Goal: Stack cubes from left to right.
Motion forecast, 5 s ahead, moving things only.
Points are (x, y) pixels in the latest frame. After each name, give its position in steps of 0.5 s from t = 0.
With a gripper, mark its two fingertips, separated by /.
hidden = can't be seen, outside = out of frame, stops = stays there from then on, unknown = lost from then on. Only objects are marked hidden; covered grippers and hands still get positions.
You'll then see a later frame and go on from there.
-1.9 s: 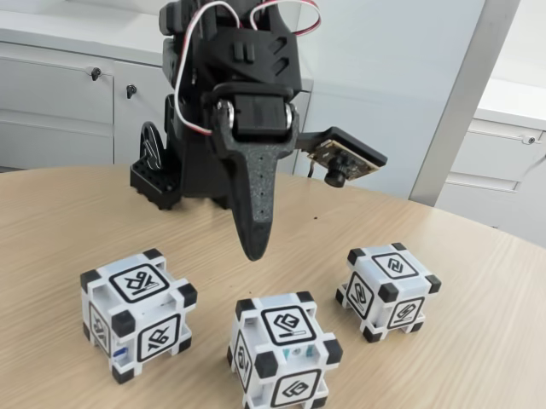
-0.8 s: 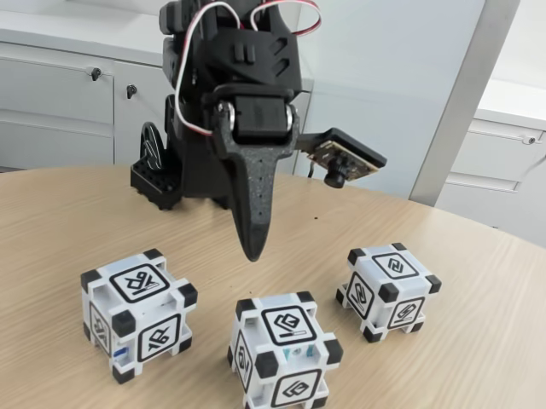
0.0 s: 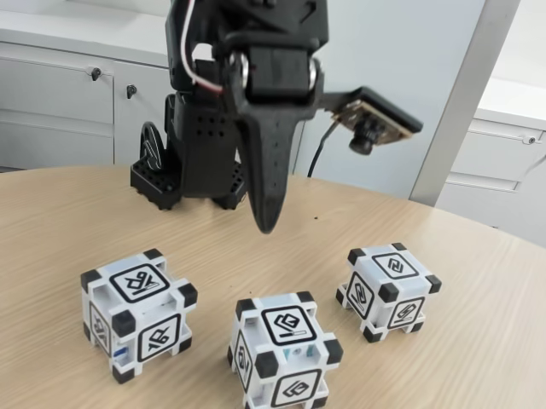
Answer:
white cube with paperclip symbol: (388, 291) (388, 291) (388, 291) (388, 291) (388, 291) (388, 291) (388, 291) (380, 283) (373, 273) (371, 270) (439, 211)
gripper: (259, 236)/(259, 236) (300, 222)/(302, 222) (331, 249)/(394, 264) (347, 258)/(422, 280) (385, 236)/(451, 255) (371, 247)/(421, 281) (361, 256)/(410, 296) (348, 263)/(392, 308) (346, 265)/(382, 303) (349, 263)/(382, 297) (408, 218)/(460, 228)

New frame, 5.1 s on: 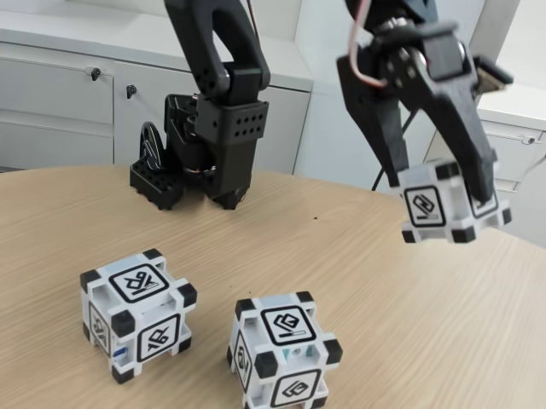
white cube with paperclip symbol: (453, 199) (413, 199) (388, 204) (386, 203) (408, 136) (375, 21) (233, 55) (217, 104) (201, 153) (184, 195) (162, 208)
gripper: (416, 207)/(471, 211) (377, 213)/(427, 211) (354, 219)/(396, 218) (354, 219)/(395, 218) (370, 167)/(414, 137) (347, 50)/outside (210, 94)/(205, 22) (203, 128)/(210, 93) (178, 191)/(174, 204) (175, 191)/(168, 206) (142, 202)/(121, 227)

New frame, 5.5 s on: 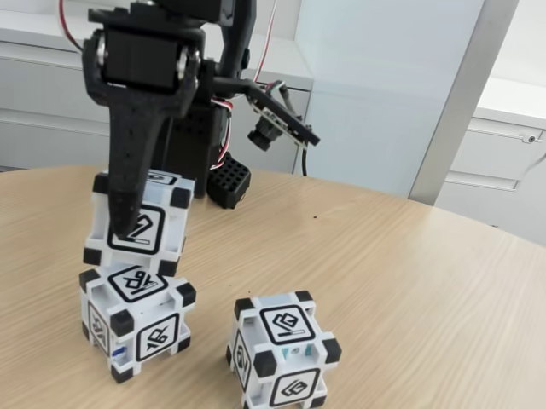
white cube with paperclip symbol: (140, 222) (135, 216) (129, 203) (144, 209) (144, 225) (144, 241) (144, 247) stops
gripper: (143, 208)/(123, 238) (137, 202)/(112, 227) (131, 196)/(104, 217) (143, 198)/(122, 220) (145, 204)/(128, 230) (147, 221)/(133, 266) (147, 212)/(125, 288) (156, 194)/(152, 271) (154, 165)/(148, 191) (245, 165)/(305, 180) (261, 210)/(353, 242)

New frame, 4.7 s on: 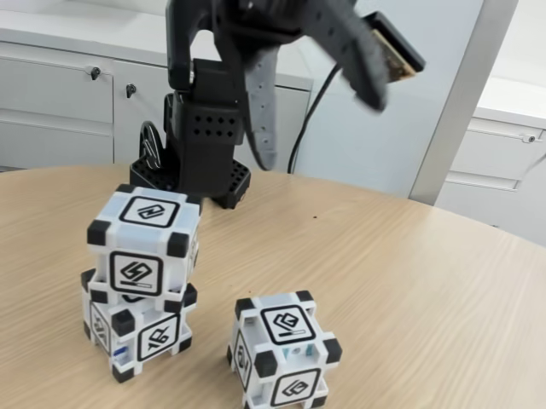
white cube with teal marks: (283, 352) (283, 352) (283, 352) (283, 352) (283, 352) (283, 360) (283, 369) (283, 367) (281, 364) (288, 343) (316, 266)
gripper: (264, 165)/(356, 155) (249, 249)/(319, 326) (247, 270)/(310, 363) (251, 297)/(309, 397) (248, 301)/(297, 403) (254, 347)/outside (252, 357)/outside (249, 359)/outside (249, 361)/outside (259, 347)/(307, 401) (268, 272)/(316, 312)

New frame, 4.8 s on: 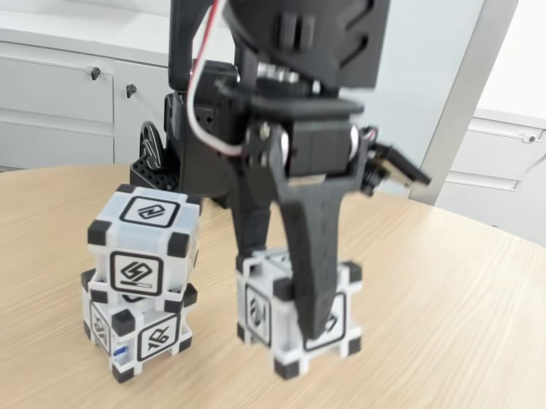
white cube with teal marks: (299, 308) (341, 203) (367, 48) (309, 69) (185, 79) (109, 116) (133, 135) (144, 131) (155, 126) (171, 147) (171, 154)
gripper: (259, 294)/(305, 342) (288, 220)/(344, 231) outside (301, 105)/(356, 93) (140, 90)/(119, 70) (113, 143)/(93, 167) (119, 116)/(105, 125) (138, 150)/(132, 181) (138, 148)/(132, 178) (148, 139)/(145, 163) (151, 143)/(146, 169)

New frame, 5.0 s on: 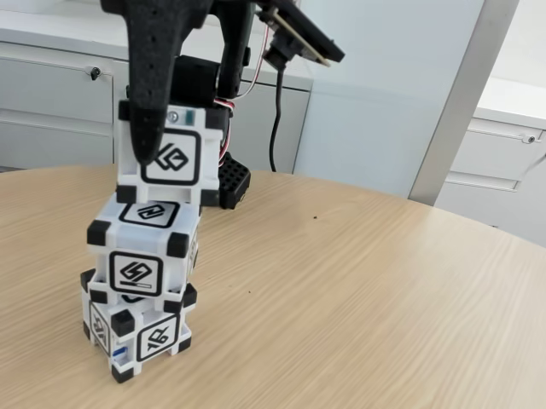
white cube with teal marks: (171, 154) (172, 156) (143, 152) (142, 161) stops
gripper: (151, 143)/(146, 169) (151, 144)/(147, 171) (133, 140)/(118, 166) (133, 138)/(113, 173) (133, 129)/(100, 175) (134, 90)/(104, 83) (214, 65)/(219, 55) (322, 43)/(322, 43) outside (337, 96)/(337, 96) (283, 247)/(283, 247)

